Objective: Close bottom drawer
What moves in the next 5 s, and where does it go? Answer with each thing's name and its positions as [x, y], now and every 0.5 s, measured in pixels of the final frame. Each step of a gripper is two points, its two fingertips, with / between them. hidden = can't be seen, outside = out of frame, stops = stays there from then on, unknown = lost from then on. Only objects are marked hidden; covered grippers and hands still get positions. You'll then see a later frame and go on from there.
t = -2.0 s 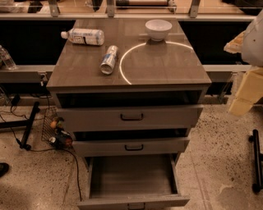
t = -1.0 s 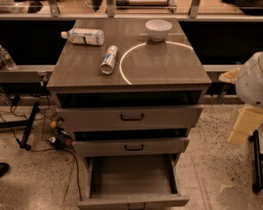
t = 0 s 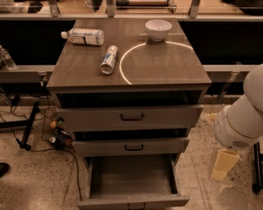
robot gripper with yellow fingers: [206, 116]/[214, 178] [196, 135]/[202, 197] [186, 153]/[192, 206] [176, 166]/[183, 208] [169, 170]/[175, 208] [164, 173]/[169, 208] [164, 174]/[164, 208] [163, 174]/[162, 208] [160, 174]/[159, 208] [158, 175]/[155, 208] [157, 175]/[153, 208]

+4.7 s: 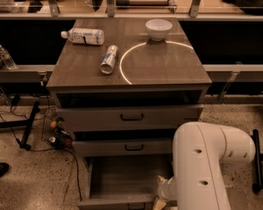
gray drawer with black handle: [134, 182] [134, 182] [133, 181] [133, 177] [132, 169] [132, 169] [132, 169] [132, 169] [132, 169] [132, 168] [132, 164]
robot gripper with yellow fingers: [158, 176]/[155, 208] [156, 174]/[152, 208] [152, 175]/[150, 204] [149, 176]/[148, 196] [145, 176]/[146, 182] [150, 176]/[150, 180] [155, 177]/[155, 181] [157, 181]/[157, 185] [155, 187]/[155, 192] [150, 183]/[150, 187] [150, 174]/[150, 178]

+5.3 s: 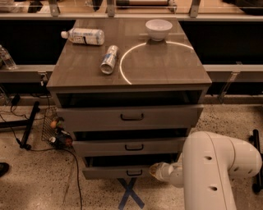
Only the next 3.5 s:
robot gripper with yellow fingers: [150, 168]/[150, 172] [148, 164]/[149, 168] [149, 164]/[150, 168] [151, 166]/[151, 170] [149, 166]/[149, 170] [146, 166]/[146, 169] stops

